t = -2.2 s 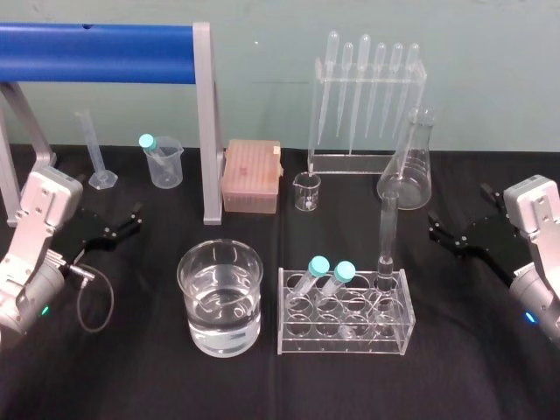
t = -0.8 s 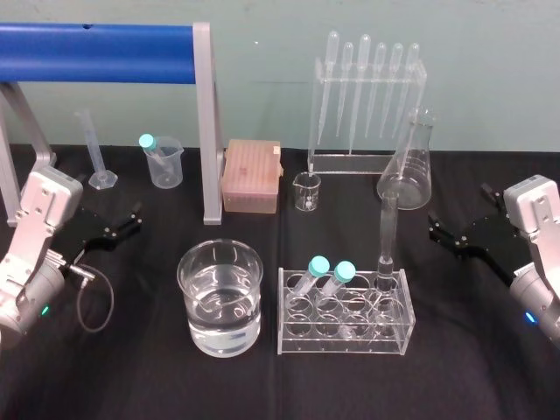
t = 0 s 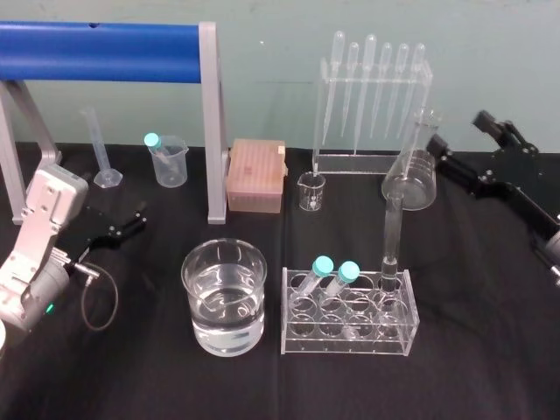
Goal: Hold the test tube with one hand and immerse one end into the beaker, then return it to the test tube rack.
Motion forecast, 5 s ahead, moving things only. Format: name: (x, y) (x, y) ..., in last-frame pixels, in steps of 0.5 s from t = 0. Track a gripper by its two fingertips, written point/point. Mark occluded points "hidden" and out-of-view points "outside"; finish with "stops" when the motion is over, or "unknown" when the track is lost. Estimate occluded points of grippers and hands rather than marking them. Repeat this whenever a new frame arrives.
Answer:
glass test tube: (390, 259) (390, 259) (390, 259) (389, 259) (386, 259) (386, 259) (387, 258) (388, 257) (391, 242) (401, 195) (367, 175)
robot's right gripper: (427, 136)/(471, 115) (374, 184)/(407, 152) (361, 209)/(394, 181) (356, 222)/(388, 196) (357, 224)/(388, 198) (358, 220)/(385, 198) (366, 214)/(379, 204) (370, 213)/(378, 207) (374, 199)/(381, 193) (396, 144)/(404, 137) (352, 130)/(359, 122)

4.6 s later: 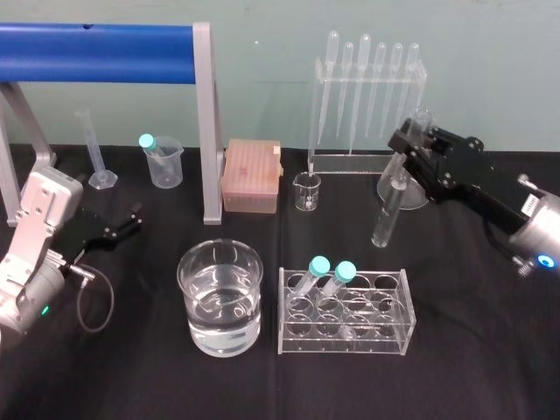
glass test tube: (399, 183) (359, 173) (360, 173) (362, 172) (362, 172) (362, 172) (347, 166) (281, 152) (249, 189) (216, 225) (211, 239)
robot's right gripper: (393, 132)/(400, 125) (346, 132)/(353, 124) (347, 132)/(354, 124) (349, 132)/(356, 123) (349, 132)/(356, 123) (349, 132)/(356, 123) (346, 126)/(353, 118) (251, 105)/(255, 92) (197, 166)/(199, 153) (183, 194)/(185, 182) (182, 217)/(184, 206)

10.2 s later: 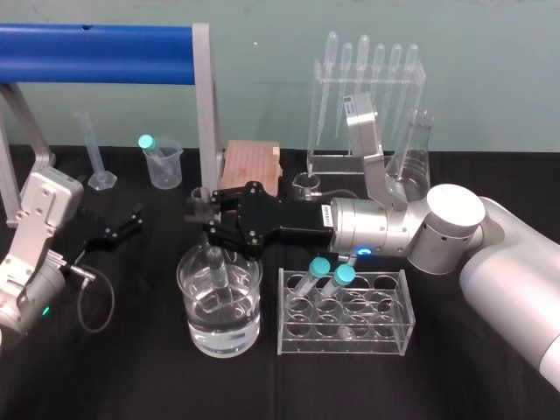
glass test tube: (213, 247) (213, 247) (213, 247) (213, 247) (213, 247) (213, 247) (210, 228) (267, 146) (368, 155) (405, 196) (403, 217)
robot's right gripper: (183, 221)/(185, 209) (183, 221)/(185, 209) (183, 221)/(185, 209) (183, 221)/(185, 209) (183, 221)/(185, 209) (183, 221)/(185, 209) (180, 207)/(181, 195) (230, 104)/(234, 89) (363, 101)/(371, 90) (396, 154)/(404, 145) (387, 173)/(395, 164)

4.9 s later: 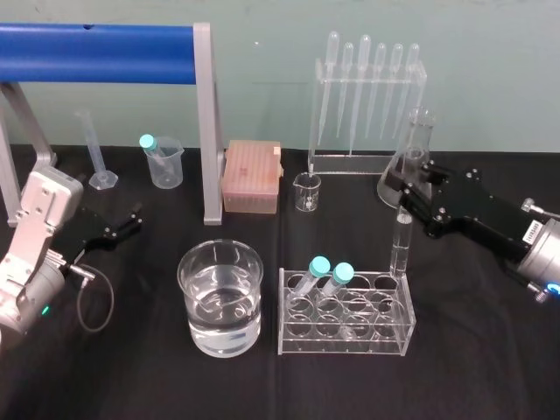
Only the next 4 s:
glass test tube: (405, 215) (395, 225) (390, 235) (387, 246) (384, 254) (381, 261) (379, 264) stops
robot's right gripper: (388, 171)/(396, 162) (376, 181)/(384, 173) (368, 196)/(375, 188) (364, 209)/(371, 201) (361, 211)/(368, 203) (356, 214)/(370, 197) (350, 222)/(377, 189) (350, 212)/(379, 176) (409, 105)/(457, 72)

